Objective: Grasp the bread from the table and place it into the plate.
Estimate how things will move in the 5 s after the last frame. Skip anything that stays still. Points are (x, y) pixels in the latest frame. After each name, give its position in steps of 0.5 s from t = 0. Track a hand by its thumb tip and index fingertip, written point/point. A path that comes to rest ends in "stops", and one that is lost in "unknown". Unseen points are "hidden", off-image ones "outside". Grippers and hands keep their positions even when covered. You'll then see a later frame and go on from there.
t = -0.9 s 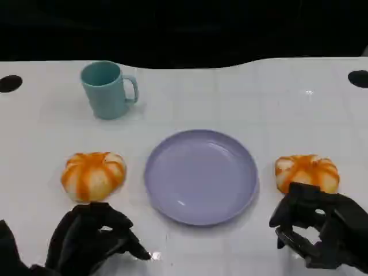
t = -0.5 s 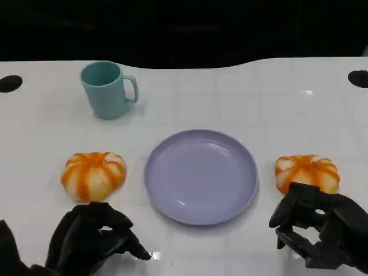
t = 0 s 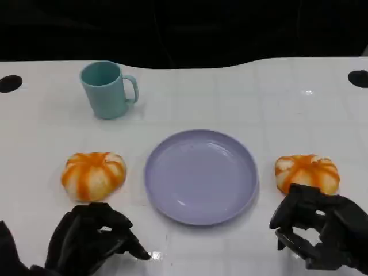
orange striped bread: (307, 179) (307, 179) (307, 179) (307, 179) (307, 179) (307, 179) (306, 176) (304, 172) (301, 167) (290, 149) (257, 146)
right robot hand: (277, 232)/(271, 227) (277, 222)/(266, 209) (288, 213)/(270, 186) (306, 203)/(280, 158) (315, 198)/(281, 145) (313, 207)/(276, 156) (312, 206)/(278, 157) (308, 202)/(278, 156) (302, 194)/(279, 160) (289, 178)/(271, 148) (259, 176)/(240, 148)

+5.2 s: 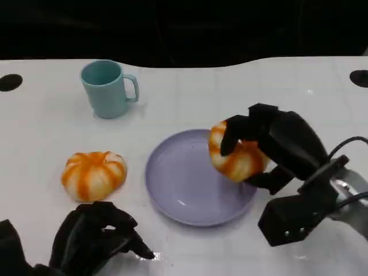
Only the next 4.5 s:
orange striped bread: (239, 151) (218, 161) (204, 165) (196, 170) (193, 178) stops
right robot hand: (243, 181)/(224, 154) (222, 189)/(203, 165) (210, 191)/(185, 159) (214, 195)/(186, 151) (227, 201)/(200, 147) (254, 204)/(236, 175) (277, 213)/(264, 200) (292, 224)/(281, 220) (290, 223)/(279, 220) (289, 223)/(278, 220)

